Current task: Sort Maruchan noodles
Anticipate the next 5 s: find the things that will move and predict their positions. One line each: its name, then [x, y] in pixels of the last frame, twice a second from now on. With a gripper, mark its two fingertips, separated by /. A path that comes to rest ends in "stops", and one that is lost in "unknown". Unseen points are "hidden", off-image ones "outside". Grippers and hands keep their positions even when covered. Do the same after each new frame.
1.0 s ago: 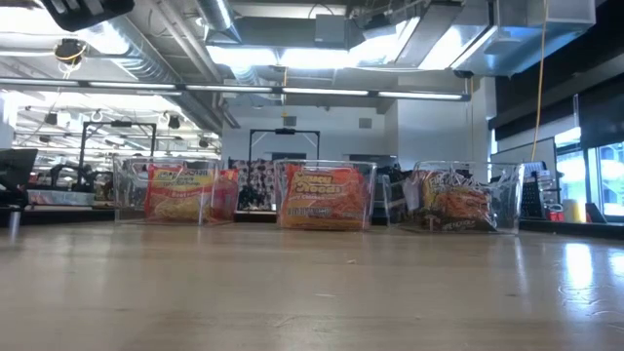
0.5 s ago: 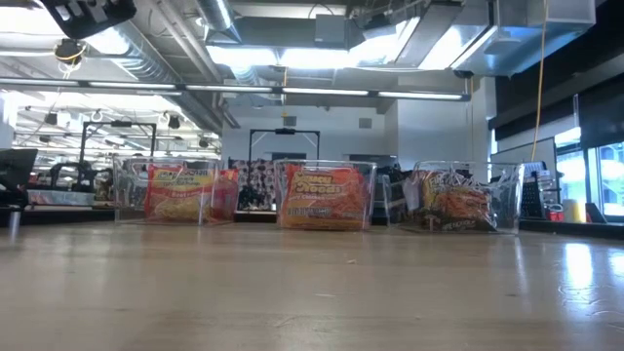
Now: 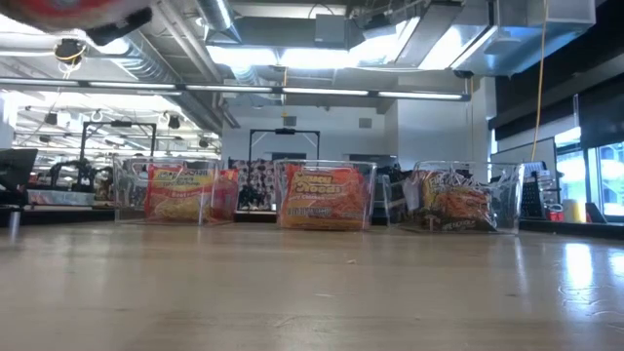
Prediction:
red and yellow Maruchan noodle packet: [68, 2] [164, 45] [188, 101] [176, 160] [171, 192] stops
robot's left gripper: outside [181, 52]/[172, 40] [197, 99]/[195, 100] [184, 159]/[178, 161] [177, 195]/[171, 196] [177, 191]/[167, 193] [209, 120]/[205, 121] [222, 71]/[221, 68] [214, 19]/[214, 19] [211, 34]/[211, 34] [203, 63]/[203, 63]
robot's right gripper: outside outside [367, 174]/[373, 184] [364, 197]/[373, 211] [363, 197]/[373, 210] [361, 196]/[371, 207] [360, 190]/[367, 201] [358, 75]/[357, 86] [405, 18]/[403, 23] [454, 33]/[451, 37] [486, 46]/[483, 49]

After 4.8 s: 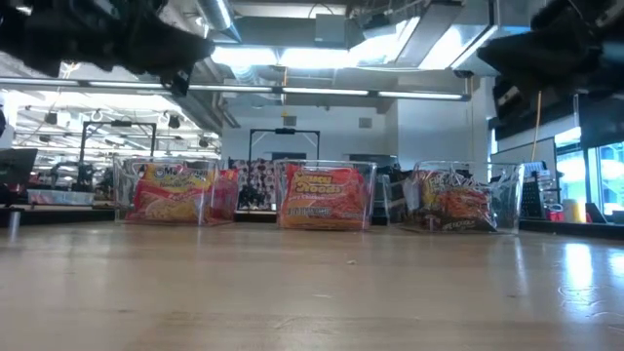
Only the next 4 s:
robot's left gripper: [213, 45]/[213, 45] [188, 65]/[188, 65] [166, 76]/[166, 76] [162, 80]/[161, 79] [160, 84]/[160, 84] stops
robot's right gripper: [483, 42]/[480, 45] [485, 50]/[482, 54] [483, 72]/[480, 75] [509, 81]/[506, 84] [521, 71]/[518, 74] stops

